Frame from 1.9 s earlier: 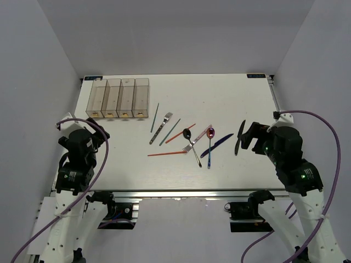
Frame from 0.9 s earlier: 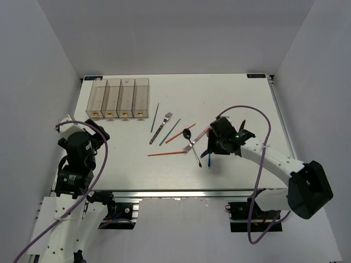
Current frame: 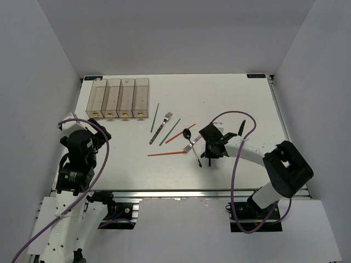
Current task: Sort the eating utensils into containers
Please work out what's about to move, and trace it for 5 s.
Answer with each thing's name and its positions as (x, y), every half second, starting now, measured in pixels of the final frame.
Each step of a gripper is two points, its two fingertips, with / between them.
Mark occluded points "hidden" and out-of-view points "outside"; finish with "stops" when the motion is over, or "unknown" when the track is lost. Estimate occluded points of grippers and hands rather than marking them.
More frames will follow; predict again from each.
iridescent purple spoon: (210, 146) (209, 137) (187, 132) (181, 133) (177, 133) (174, 130) (158, 102) (145, 85) (143, 90) (143, 97) (143, 97)
robot's left gripper: (85, 138)/(102, 127) (137, 127)/(147, 120) (179, 132)/(187, 128) (173, 132)/(183, 127) (172, 128)/(180, 124) (175, 129)/(177, 128) (161, 100)/(161, 100) (142, 85)/(142, 85) (141, 88)/(141, 88) (133, 89)/(145, 89) (108, 91)/(127, 84)
robot's right gripper: (210, 156)/(210, 156) (209, 147)/(209, 147) (187, 144)/(187, 144) (186, 144)/(186, 144) (178, 146)/(178, 146) (173, 145)/(173, 145) (180, 136)/(197, 135) (200, 141)/(216, 141) (198, 144)/(214, 143) (196, 145)/(212, 143) (193, 153)/(202, 150)

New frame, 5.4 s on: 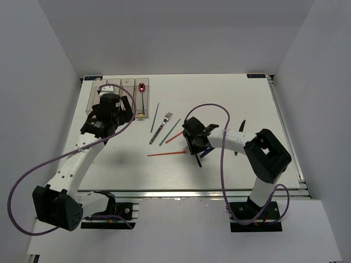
black spoon: (192, 146) (191, 142) (184, 136) (176, 128) (152, 99) (136, 86) (138, 96) (139, 100) stops
robot's left gripper: (110, 119)/(129, 113) (122, 119)/(140, 114) (172, 128)/(182, 124) (179, 125)/(179, 125) (149, 87)/(149, 87) (138, 80)/(138, 80) (136, 82)/(140, 82) (131, 77)/(146, 74) (133, 105)/(140, 103) (141, 114)/(141, 114) (138, 110)/(138, 110)
robot's right gripper: (193, 153)/(197, 151) (195, 150)/(195, 150) (182, 140)/(182, 140) (176, 137)/(176, 137) (192, 127)/(208, 127) (198, 139)/(214, 138) (198, 139)/(214, 138) (201, 137)/(217, 137) (204, 138)/(220, 138) (206, 142)/(222, 143) (207, 142)/(223, 142)

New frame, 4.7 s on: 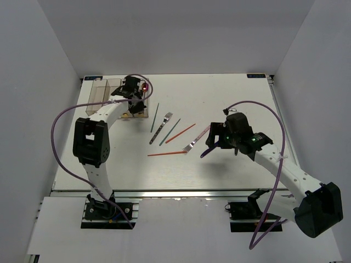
black knife: (240, 138) (240, 138) (240, 138) (240, 138) (240, 138) (240, 138) (240, 138) (240, 138) (240, 137) (229, 136) (205, 134)
robot's left gripper: (141, 111)/(141, 111) (138, 110)/(138, 110) (136, 111)/(136, 111) (134, 112)/(134, 112) (135, 113)/(136, 113) (115, 110)/(133, 104) (102, 136)/(119, 128) (105, 135)/(123, 129) (107, 135)/(125, 129) (132, 130)/(145, 125) (163, 129)/(171, 122)
robot's right gripper: (207, 142)/(222, 142) (207, 142)/(223, 142) (207, 142)/(223, 142) (207, 142)/(223, 142) (207, 143)/(222, 143) (209, 141)/(226, 142) (226, 136)/(242, 141) (232, 144)/(243, 148) (239, 143)/(240, 144) (234, 145)/(235, 145) (207, 145)/(208, 145)

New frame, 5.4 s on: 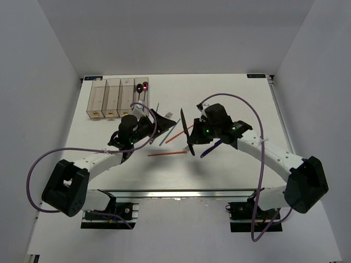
black knife: (187, 132) (173, 130) (154, 109) (135, 88) (125, 87) (126, 95) (127, 101) stops
blue knife: (217, 145) (217, 145) (217, 145) (217, 145) (217, 145) (217, 145) (217, 145) (217, 145) (215, 144) (212, 146) (209, 149)
robot's left gripper: (168, 128)/(175, 122) (173, 127)/(175, 125) (160, 109)/(160, 109) (134, 66)/(134, 66) (126, 76)/(126, 76) (119, 82)/(131, 82) (95, 62)/(114, 55) (111, 116)/(128, 111) (111, 113)/(128, 108) (117, 114)/(133, 109) (153, 130)/(166, 126)
robot's right gripper: (189, 141)/(190, 141) (176, 144)/(177, 143) (181, 138)/(195, 137) (194, 144)/(208, 142) (194, 146)/(207, 144) (193, 142)/(208, 140) (205, 138)/(219, 143) (209, 142)/(217, 147) (210, 149)/(212, 151) (206, 149)/(208, 150) (208, 156)/(210, 156)

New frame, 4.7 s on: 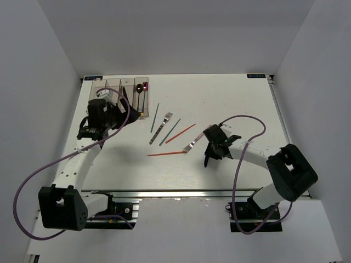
blue knife: (210, 148) (208, 150) (196, 145) (182, 143) (174, 140) (131, 99) (128, 99) (124, 99) stops
robot's left gripper: (126, 119)/(140, 114) (154, 134)/(166, 128) (167, 132)/(175, 125) (178, 133)/(182, 129) (180, 133)/(180, 133) (129, 84)/(129, 84) (126, 75)/(126, 75) (119, 81)/(132, 80) (103, 67)/(120, 61) (107, 106)/(125, 101) (126, 114)/(140, 108)
robot's right gripper: (208, 154)/(210, 155) (207, 157)/(210, 157) (197, 154)/(199, 153) (184, 152)/(186, 151) (179, 153)/(184, 152) (196, 139)/(204, 139) (195, 146)/(203, 145) (188, 142)/(201, 140) (196, 130)/(208, 134) (198, 137)/(205, 140) (198, 140)/(198, 140)

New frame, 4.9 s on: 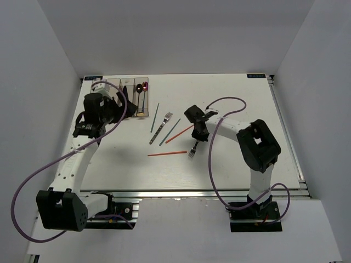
pink-handled fork: (198, 141) (172, 146) (157, 143) (112, 85) (108, 83) (107, 90) (112, 98) stops
robot's left gripper: (123, 113)/(137, 107) (154, 128)/(166, 123) (158, 123)/(159, 123) (103, 74)/(105, 74) (101, 65)/(103, 65) (102, 78)/(104, 77) (99, 78)/(112, 76) (80, 78)/(98, 68) (87, 134)/(104, 123) (91, 131)/(107, 122) (93, 131)/(110, 121)
robot's right gripper: (199, 139)/(199, 139) (165, 138)/(166, 138) (158, 139)/(165, 137) (195, 133)/(204, 133) (191, 146)/(200, 146) (191, 144)/(199, 143) (189, 143)/(200, 143) (181, 127)/(196, 131) (159, 127)/(171, 130) (160, 128)/(171, 129) (158, 127)/(167, 128)

